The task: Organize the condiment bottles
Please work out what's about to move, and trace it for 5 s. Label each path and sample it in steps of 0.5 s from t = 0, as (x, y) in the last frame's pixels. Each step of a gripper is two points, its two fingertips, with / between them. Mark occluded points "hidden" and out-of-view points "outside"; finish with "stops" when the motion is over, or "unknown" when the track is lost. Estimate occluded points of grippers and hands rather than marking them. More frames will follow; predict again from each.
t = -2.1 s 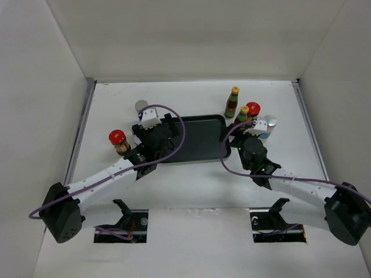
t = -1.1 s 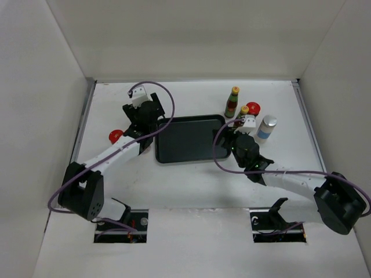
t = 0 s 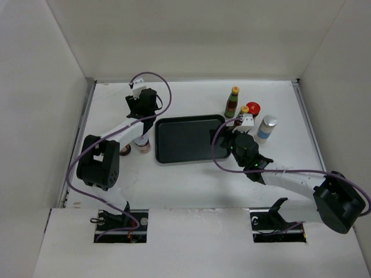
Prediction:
red-lidded sauce jar: (119, 142) (119, 142) (119, 142) (119, 142) (119, 142) hidden hidden hidden (136, 129) (169, 125) hidden
robot's left gripper: (136, 107)/(148, 103) (149, 95)/(162, 92) (160, 110)/(172, 108) (156, 111)/(176, 109) (130, 119)/(147, 112) (106, 142)/(125, 129) (109, 144)/(126, 133) (112, 147)/(124, 138) (121, 127)/(137, 120) (170, 128)/(185, 128) (178, 119)/(192, 120)

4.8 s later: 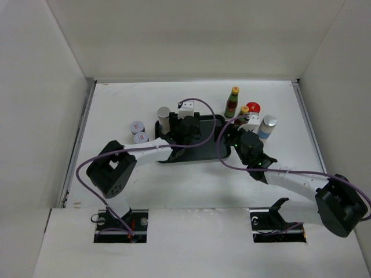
small white-lidded jar: (139, 132) (139, 132) (139, 132) hidden hidden hidden hidden hidden (169, 137) hidden (165, 141)
robot's left gripper: (178, 121)/(192, 122) (175, 116)/(193, 115) (167, 108)/(187, 106) (123, 127)/(137, 119) (125, 130)/(141, 122) (131, 127)/(145, 119) (133, 128)/(144, 122) (123, 118)/(136, 112) (160, 127)/(174, 125) (160, 134)/(173, 133) (155, 130)/(174, 127)
robot's right gripper: (215, 126)/(231, 128) (215, 126)/(231, 128) (215, 126)/(231, 128) (220, 130)/(221, 130) (208, 133)/(211, 133) (208, 133)/(211, 133) (207, 133)/(212, 133) (204, 133)/(215, 133) (208, 133)/(209, 133) (197, 132)/(200, 132) (189, 128)/(191, 128)

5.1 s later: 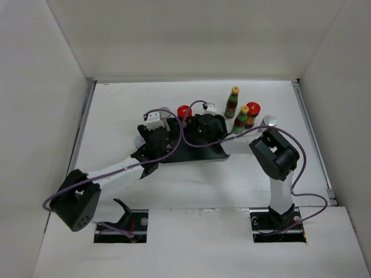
small white-lidded jar: (143, 145) hidden hidden hidden hidden hidden hidden hidden (184, 136) (184, 135) (180, 133)
robot's left gripper: (153, 129)/(172, 125) (126, 136)/(143, 126) (131, 143)/(146, 136) (130, 142)/(143, 136) (150, 119)/(165, 116) (180, 126)/(194, 127) (179, 127)/(192, 127) (176, 121)/(195, 121) (167, 113)/(171, 113) (143, 137)/(149, 135) (137, 141)/(143, 138)
robot's right gripper: (187, 127)/(189, 127) (188, 127)/(196, 128) (199, 130)/(208, 131) (205, 132)/(215, 133) (207, 131)/(217, 132) (216, 128)/(227, 130) (216, 128)/(227, 131) (217, 132)/(221, 133) (201, 139)/(202, 139) (191, 140)/(192, 140) (182, 139)/(185, 139)

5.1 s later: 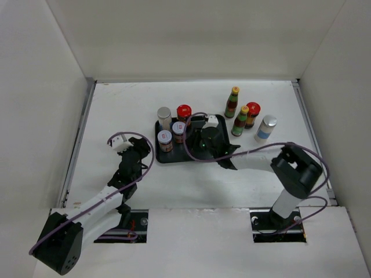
yellow-capped green bottle: (240, 121) (240, 121) (240, 121) (240, 121) (237, 121) (219, 119) (205, 115) (197, 116) stops
robot's right gripper: (185, 140)/(191, 140) (232, 104)/(238, 106) (239, 105)/(252, 108) (240, 107)/(248, 109) (237, 109)/(245, 109) (216, 102)/(224, 102) (200, 103)/(207, 102) (189, 101)/(204, 99) (237, 83)/(244, 85) (231, 89)/(246, 90) (232, 91)/(239, 91)

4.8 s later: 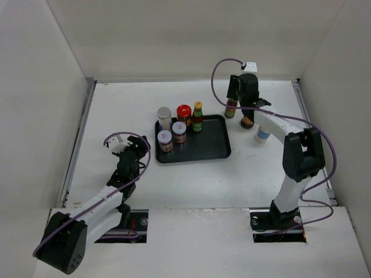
yellow-capped green bottle: (232, 103) (234, 105) (227, 106) (220, 111) (214, 115) (214, 115) (214, 115) (214, 115) (214, 115) (214, 115) hidden
silver-lidded white shaker: (265, 129) (265, 129) hidden hidden (265, 129) hidden hidden hidden (234, 131) (204, 136) (195, 137)
robot's right gripper: (230, 88)/(241, 89) (234, 94)/(241, 94) (224, 91)/(231, 91) (213, 103)/(222, 103) (224, 102)/(231, 102) (263, 106)/(282, 116) (263, 117)/(281, 126) (263, 122)/(275, 127) (226, 123)/(240, 124) (190, 131)/(203, 128) (184, 126)/(204, 121)

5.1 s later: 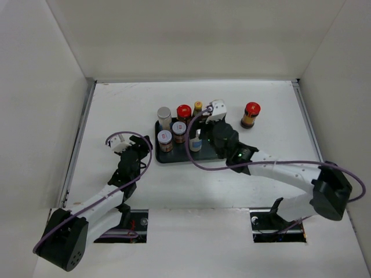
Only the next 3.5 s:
red-lidded sauce jar: (250, 115) (250, 115) (250, 115) (249, 116) (240, 121) (225, 130) (216, 135) (215, 135)
robot's left gripper: (137, 143)/(146, 136) (136, 142)/(146, 135) (136, 142)/(146, 135) (136, 141)/(145, 135) (136, 141)/(145, 135) (136, 144)/(148, 136) (132, 147)/(147, 136) (130, 147)/(145, 134)
robot's right gripper: (190, 120)/(207, 116) (245, 100)/(264, 104) (244, 107)/(263, 112) (245, 107)/(258, 111) (244, 113)/(259, 117) (216, 123)/(231, 123) (205, 128)/(222, 126) (217, 112)/(236, 113)

